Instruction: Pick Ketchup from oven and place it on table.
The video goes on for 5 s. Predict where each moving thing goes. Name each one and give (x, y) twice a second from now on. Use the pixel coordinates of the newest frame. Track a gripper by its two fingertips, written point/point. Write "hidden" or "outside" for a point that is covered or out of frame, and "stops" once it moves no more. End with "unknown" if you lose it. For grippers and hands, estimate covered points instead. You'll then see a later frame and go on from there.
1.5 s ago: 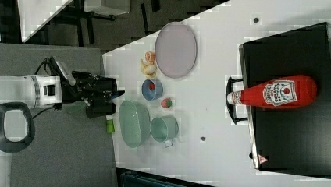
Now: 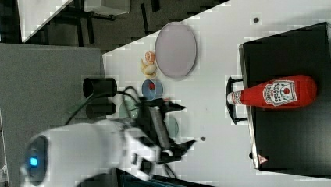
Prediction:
red ketchup bottle: (277, 93) (277, 93) (277, 93) (276, 93) (275, 92) (273, 92) (238, 91) (190, 91) (142, 91) (155, 96) (181, 104)
black robot gripper: (185, 107)/(196, 141) (219, 96)/(228, 128) (253, 84)/(260, 116) (267, 79)/(273, 110) (267, 79)/(273, 109) (268, 78)/(273, 108) (234, 79)/(241, 105) (187, 81)/(197, 102) (140, 82)/(153, 98) (151, 87)/(166, 103) (173, 94)/(186, 110)

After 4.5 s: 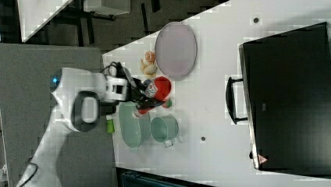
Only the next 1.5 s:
red ketchup bottle: (154, 95) (180, 104) (191, 106) (200, 107)
black robot gripper: (150, 87)/(165, 103) (173, 94)/(186, 110) (172, 91)/(182, 108) (171, 88)/(179, 106)

